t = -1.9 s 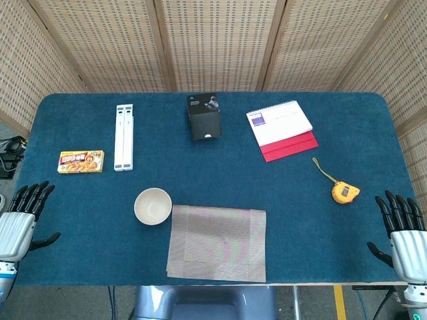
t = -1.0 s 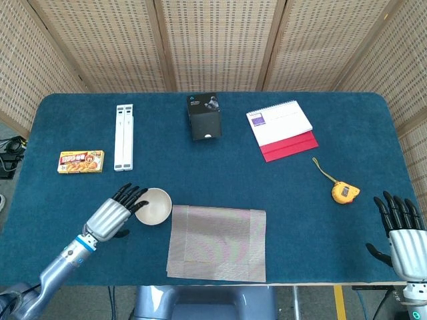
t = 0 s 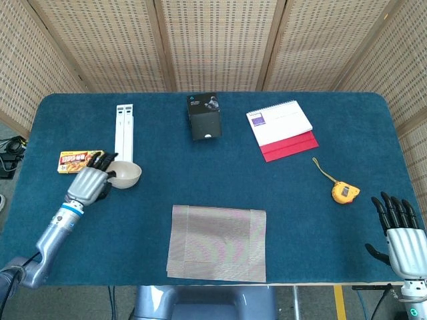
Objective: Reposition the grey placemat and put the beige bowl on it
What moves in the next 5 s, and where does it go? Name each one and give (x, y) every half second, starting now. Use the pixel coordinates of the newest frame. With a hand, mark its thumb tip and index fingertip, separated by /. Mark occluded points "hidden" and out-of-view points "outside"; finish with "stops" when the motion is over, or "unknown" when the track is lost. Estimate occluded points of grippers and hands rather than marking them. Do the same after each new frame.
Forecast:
beige bowl: (123, 175) (95, 170) (95, 177) stops
left robot hand: (111, 184)/(115, 174) (79, 178)/(82, 172) (78, 190)/(81, 153) (119, 237)/(139, 208) (149, 262)/(166, 250) (168, 269)/(180, 265) (179, 269)/(189, 264) (182, 270)/(191, 265) (183, 271)/(190, 267) (182, 271)/(189, 267) (187, 264)/(195, 258)

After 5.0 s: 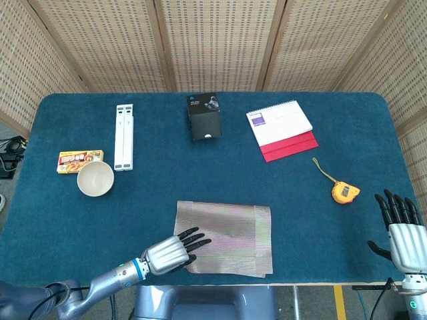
grey woven placemat: (223, 238) (220, 235) (224, 213) stops
left robot hand: (187, 264)/(195, 258) (195, 204)/(201, 196) (192, 155)/(195, 147) (186, 145)/(188, 106) (139, 152)/(142, 102) (90, 183)/(83, 132) (81, 193)/(73, 143) (81, 195)/(73, 145) stops
right robot hand: (368, 242)/(376, 195) (369, 241)/(376, 195) (374, 239)/(384, 193) (372, 240)/(380, 193) (346, 246)/(342, 201) (284, 259)/(270, 242) (260, 266)/(244, 258) (251, 270)/(236, 264) (247, 269)/(233, 263) (242, 266)/(229, 259) (246, 268)/(237, 261)

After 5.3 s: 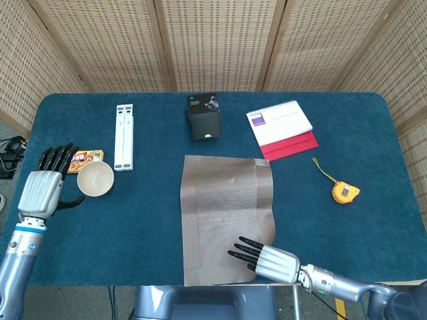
grey woven placemat: (227, 219) (256, 215) (274, 197) (272, 197) (272, 197) (272, 197) (272, 197) (272, 197) (275, 197) stops
left robot hand: (85, 196)/(78, 147) (85, 197)/(80, 148) (85, 197)/(81, 148) (100, 204)/(103, 157) (136, 217)/(153, 177) (171, 224)/(198, 194) (190, 224)/(219, 200) (202, 220)/(230, 201) (210, 215)/(232, 198) (210, 213)/(229, 197) (213, 210)/(228, 198)
right robot hand: (255, 271)/(248, 265) (308, 217)/(288, 209) (332, 162)/(292, 151) (335, 176)/(317, 147) (341, 215)/(334, 174) (333, 237)/(332, 194) (334, 238)/(332, 195) stops

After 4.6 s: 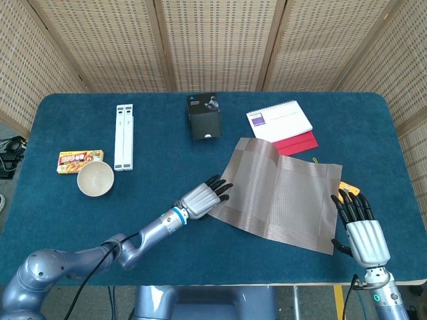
grey woven placemat: (276, 197) (279, 196) (279, 196) (279, 196) (278, 197) (267, 202) (246, 213) (236, 221) (226, 226) (215, 231) (211, 234)
left robot hand: (209, 213)/(228, 197) (213, 209)/(228, 198) (213, 209)/(225, 199) (214, 207)/(224, 198) (214, 206)/(222, 199) (203, 218)/(210, 212) (186, 240)/(192, 234) (178, 254)/(185, 248) (165, 254)/(173, 248) (152, 258)/(160, 251) (149, 261)/(165, 249)
right robot hand: (332, 240)/(332, 196) (332, 241)/(332, 197) (332, 241)/(332, 197) (330, 242)/(330, 198) (330, 243)/(328, 198) (329, 244)/(328, 200) (328, 246)/(326, 202) (327, 247)/(325, 204) (326, 248)/(324, 205) stops

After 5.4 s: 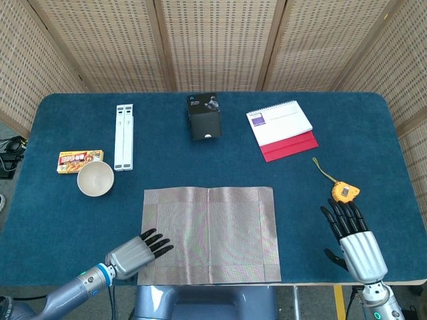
beige bowl: (95, 179) (95, 179) (95, 179) (95, 179) (102, 174) (110, 169) (175, 202) (195, 236) (193, 239) stops
left robot hand: (149, 263)/(173, 247) (111, 214)/(128, 171) (91, 206)/(98, 172) (96, 203)/(101, 178) (101, 196)/(104, 180) (105, 189)/(107, 180) (159, 220)/(166, 210) (177, 249)/(185, 243) (177, 252)/(183, 246) (168, 251)/(196, 225) (112, 225)/(120, 180)
right robot hand: (325, 250)/(322, 207) (324, 251)/(319, 209) (322, 252)/(317, 209) (322, 251)/(317, 208) (322, 251)/(318, 208) (322, 251)/(318, 209) (323, 250)/(319, 208) (326, 250)/(322, 206) (326, 250)/(322, 207) (325, 251)/(322, 208) (332, 245)/(332, 203)

